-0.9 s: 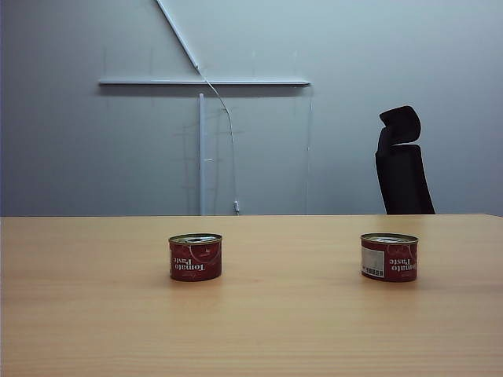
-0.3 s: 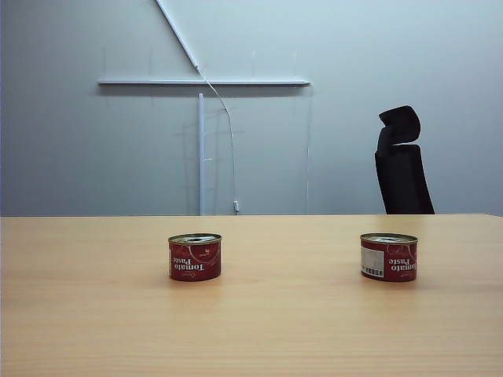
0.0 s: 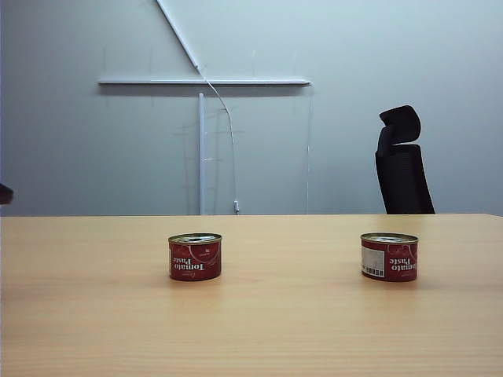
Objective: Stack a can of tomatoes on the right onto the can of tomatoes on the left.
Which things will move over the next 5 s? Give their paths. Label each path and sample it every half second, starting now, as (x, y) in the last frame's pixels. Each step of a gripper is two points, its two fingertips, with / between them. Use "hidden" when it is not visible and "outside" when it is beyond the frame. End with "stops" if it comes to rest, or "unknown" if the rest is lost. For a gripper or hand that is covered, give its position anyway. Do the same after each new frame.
red tomato paste can: (389, 257) (389, 257) (389, 257) (389, 257) (389, 257) (394, 256) (364, 228) (320, 201) (233, 202) (200, 218) (197, 222)
robot's left gripper: (8, 197)/(8, 197) (37, 199)/(37, 199) stops
robot's right gripper: outside (490, 142)/outside (371, 220)/(430, 218) (361, 258)/(418, 252) (357, 260)/(413, 255) (363, 259)/(407, 255) (329, 211)/(362, 214) (307, 196)/(339, 201) (189, 184)/(225, 189) (164, 207)/(201, 207) (162, 208)/(201, 208)

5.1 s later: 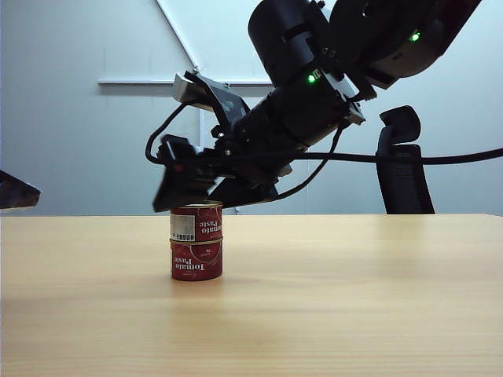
robot's left gripper: (37, 199)/(37, 199) (35, 198)/(35, 198) outside outside stops
robot's right gripper: (156, 207)/(205, 207) (149, 117)/(208, 132) outside outside outside outside outside outside outside stops

